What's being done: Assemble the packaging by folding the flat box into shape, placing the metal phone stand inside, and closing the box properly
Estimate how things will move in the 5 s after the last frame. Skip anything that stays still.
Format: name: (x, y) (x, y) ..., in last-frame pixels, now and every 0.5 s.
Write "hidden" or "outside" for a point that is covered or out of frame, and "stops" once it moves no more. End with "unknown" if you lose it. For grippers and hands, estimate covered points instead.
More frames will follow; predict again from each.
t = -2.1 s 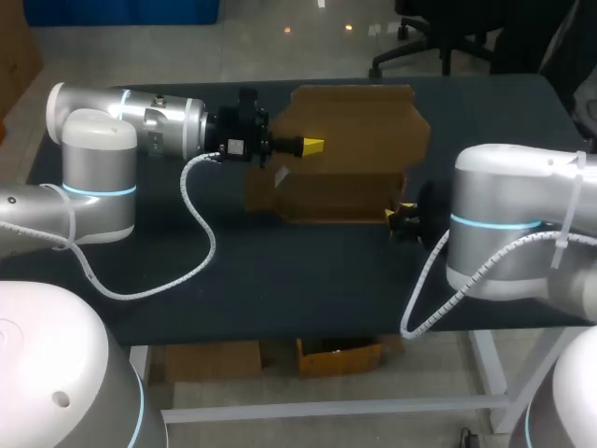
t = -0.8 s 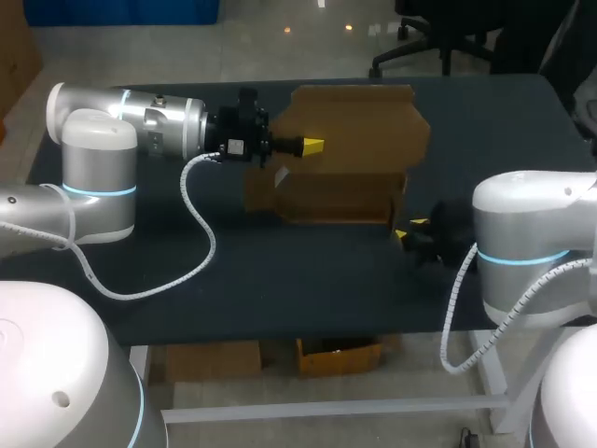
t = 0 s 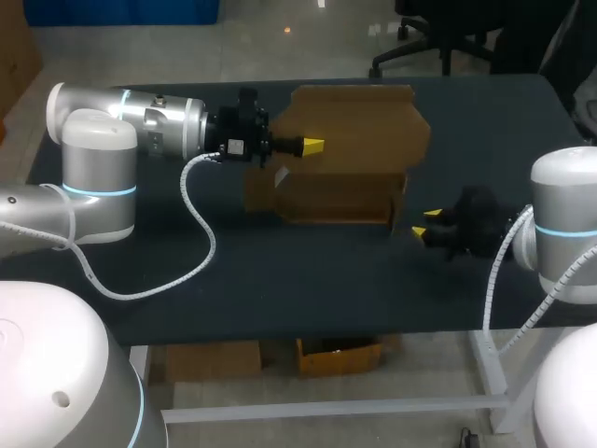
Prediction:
robot's right gripper: (427, 224) (426, 217) (419, 207) (414, 199) (406, 197) (399, 197) (397, 197) stops

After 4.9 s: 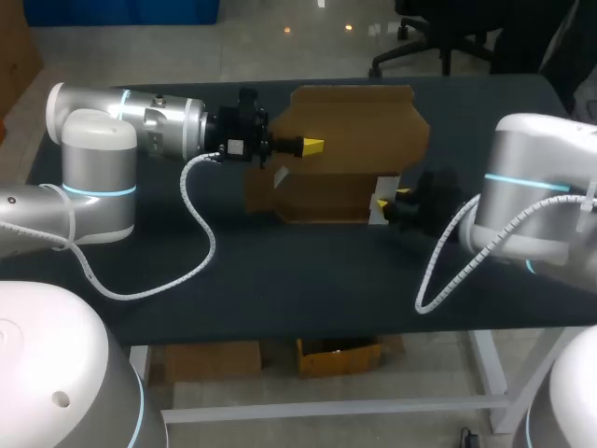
brown cardboard box: (340, 157) (341, 157) (341, 157) (342, 157) (342, 157) (342, 157) (343, 156) (344, 157) (346, 167) (347, 177) (349, 183)
robot's left gripper: (315, 142) (315, 142) (315, 142) (315, 142) (315, 142) (315, 142) (315, 142) (315, 142) (310, 138) (293, 138) (273, 138)
robot's right gripper: (394, 200) (394, 198) (395, 196) (394, 195) (394, 198) (394, 195) (396, 196) (396, 195) (396, 198) (401, 196) (406, 193)

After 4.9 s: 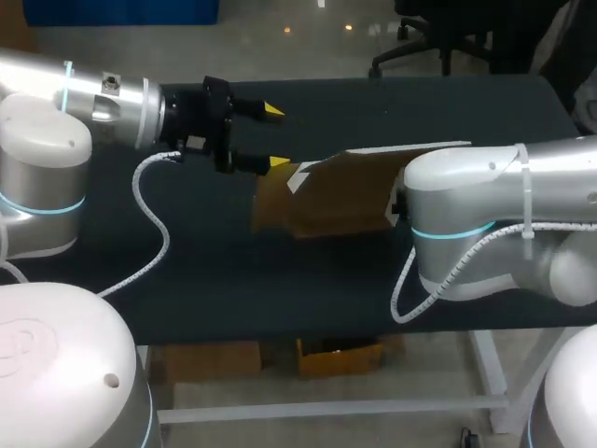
brown cardboard box: (348, 185) (354, 175) (363, 161) (368, 154) (369, 147) (368, 141) (361, 140) (355, 149) (349, 158) (345, 168) (348, 179)
robot's left gripper: (277, 137) (259, 139) (249, 140) (244, 135) (245, 135) (241, 134) (230, 138) (212, 147) (211, 141) (207, 147) (203, 150)
robot's right gripper: (405, 195) (406, 187) (404, 180) (406, 180) (409, 181) (413, 184) (417, 190) (425, 192) (423, 193) (417, 210) (424, 217)

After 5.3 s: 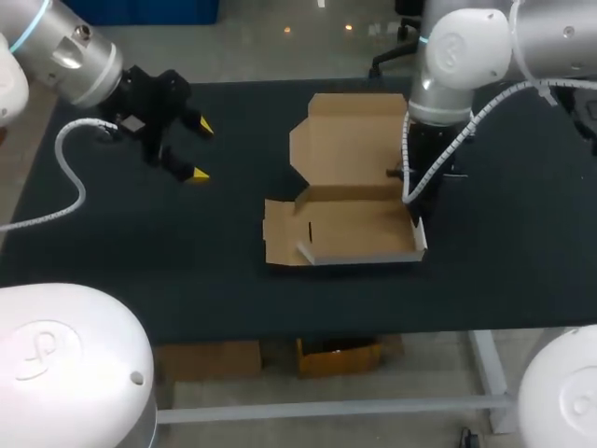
brown cardboard box: (350, 186) (346, 192) (345, 194) (346, 195) (343, 195) (338, 196) stops
robot's right gripper: (422, 220) (419, 219) (417, 225) (416, 229) (412, 229) (407, 226) (406, 228) (406, 229) (405, 229) stops

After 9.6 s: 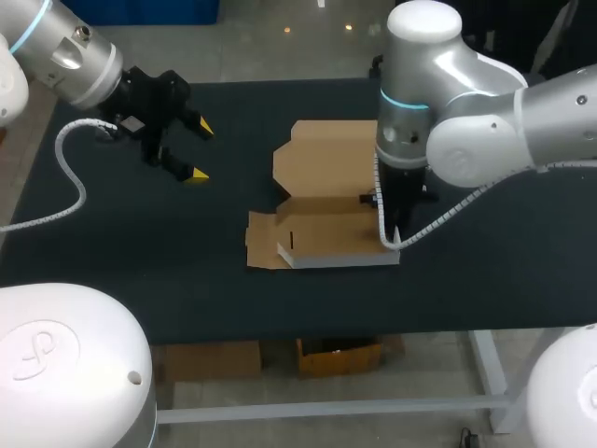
robot's left gripper: (202, 152) (202, 152) (202, 152) (202, 152) (202, 152) (207, 172) (218, 198) (223, 203) (231, 206) (232, 221) (238, 222)

